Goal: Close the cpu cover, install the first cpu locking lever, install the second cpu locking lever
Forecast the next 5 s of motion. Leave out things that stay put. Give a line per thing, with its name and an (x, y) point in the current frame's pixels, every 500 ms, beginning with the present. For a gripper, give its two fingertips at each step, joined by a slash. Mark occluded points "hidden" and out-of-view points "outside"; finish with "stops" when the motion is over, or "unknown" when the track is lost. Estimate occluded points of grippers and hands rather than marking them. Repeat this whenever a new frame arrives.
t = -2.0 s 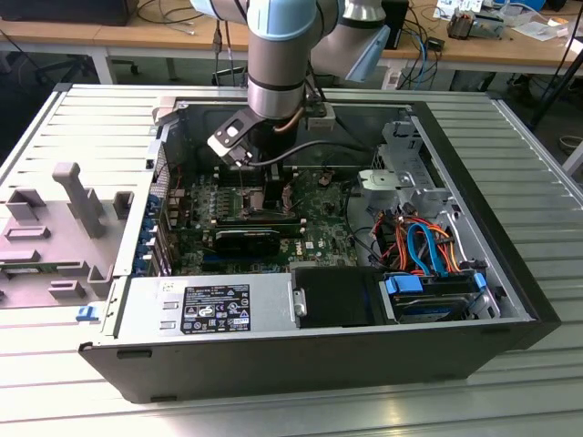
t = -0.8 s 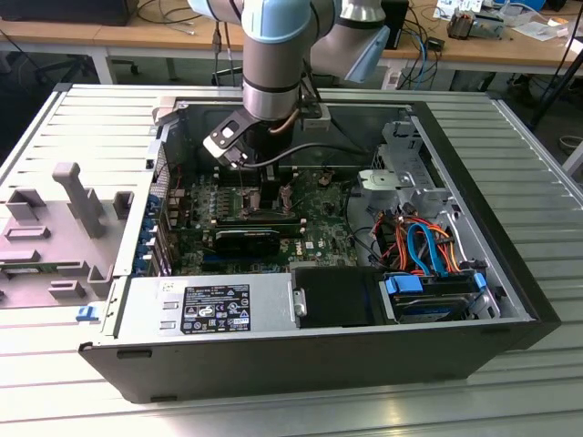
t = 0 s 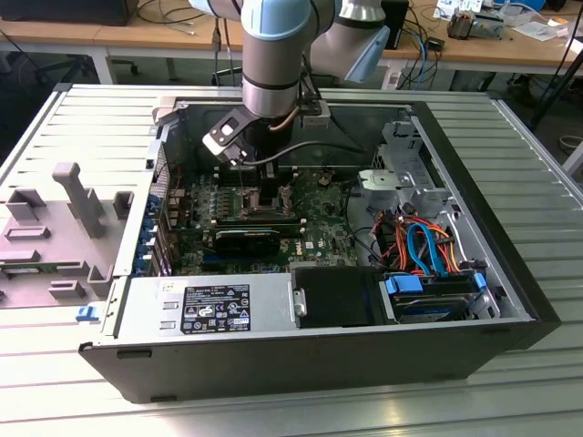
gripper: (265, 205)/(262, 184) (265, 198)/(262, 178) (264, 188)/(263, 180) (266, 185)/(266, 185) (267, 183)/(267, 183) (267, 181)/(267, 180) (267, 179)/(267, 179) (267, 177)/(267, 177) stops

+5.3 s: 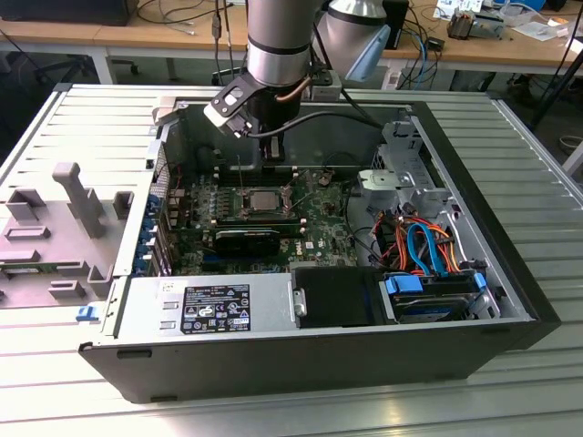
gripper: (267, 174)/(267, 173) (267, 174)/(267, 173) (271, 174)/(271, 174) (277, 173)/(277, 173) (285, 172)/(285, 171) (294, 171)/(294, 171) (304, 171)/(303, 171) (314, 171)/(313, 171) (321, 171)/(321, 171) (324, 173)/(324, 173) (325, 180)/(325, 180)

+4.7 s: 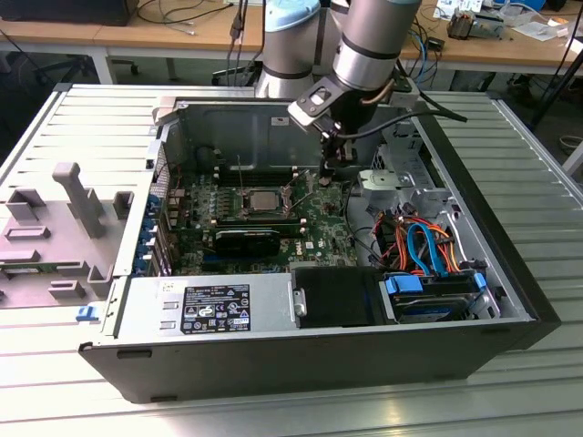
metal CPU cover: (299, 189) (299, 189) (299, 189) (299, 189) (297, 189) (292, 187) (282, 189) (268, 198) stops
gripper: (324, 175)/(324, 175) (325, 183)/(324, 182) (323, 184)/(322, 184) (320, 183)/(320, 183) (315, 183)/(315, 183) (306, 183)/(306, 183) (295, 183)/(295, 183) (285, 183)/(285, 183) (276, 184)/(276, 183) (281, 184)/(281, 184) (285, 185)/(285, 184)

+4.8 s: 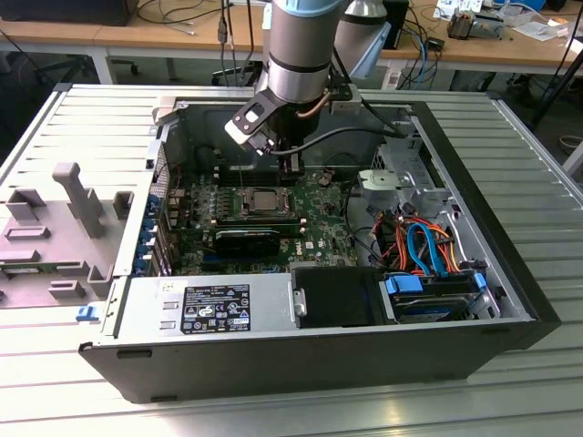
gripper: (285, 185)/(285, 184) (284, 186)/(284, 186) (277, 188)/(277, 188) (272, 191)/(272, 191) (264, 194)/(264, 193) (258, 195)/(258, 195) (257, 198)/(257, 198) (255, 201)/(255, 201) stops

